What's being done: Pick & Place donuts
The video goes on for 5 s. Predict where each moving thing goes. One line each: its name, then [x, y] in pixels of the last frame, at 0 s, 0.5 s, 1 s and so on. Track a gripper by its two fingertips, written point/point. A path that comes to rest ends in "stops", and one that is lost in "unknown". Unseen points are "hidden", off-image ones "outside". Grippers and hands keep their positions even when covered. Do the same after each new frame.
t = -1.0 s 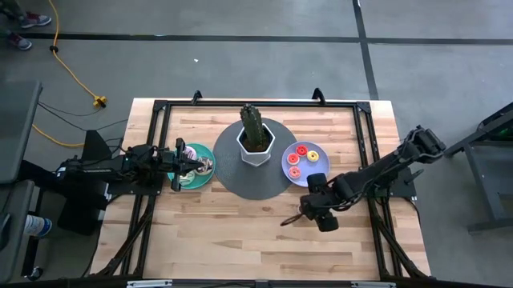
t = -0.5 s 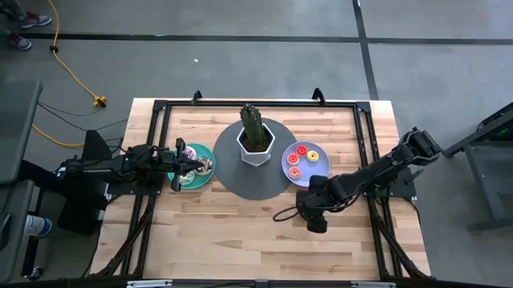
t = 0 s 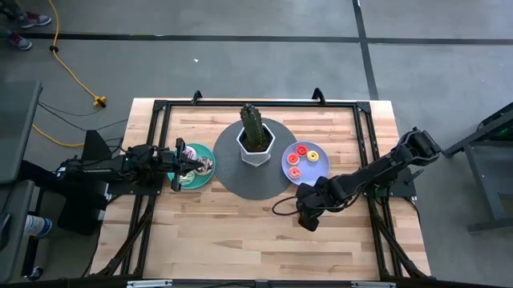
robot's right gripper: [304, 214]/[311, 198] [302, 216]/[312, 201] [301, 217]/[310, 202] [300, 216]/[309, 202] [300, 215]/[309, 202] [301, 214]/[309, 202] [302, 213]/[308, 202] [293, 211]/[298, 202] [298, 192]/[303, 184] [307, 172]/[314, 164] [308, 172]/[314, 163]

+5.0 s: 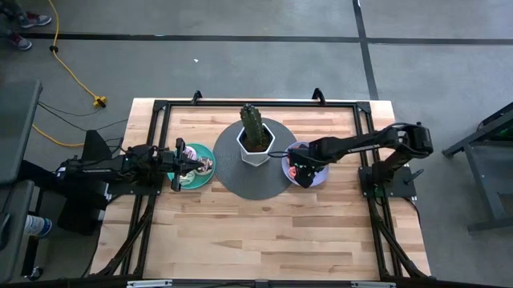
robot's right gripper: [308, 172]/[314, 163] [308, 173]/[314, 165] [306, 176]/[312, 168] [305, 178]/[311, 167] [306, 177]/[314, 163] [328, 170]/[331, 156] [332, 175]/[332, 171] [331, 168]/[331, 167] [328, 168]/[328, 168] [324, 173]/[324, 173] [322, 168]/[322, 168]

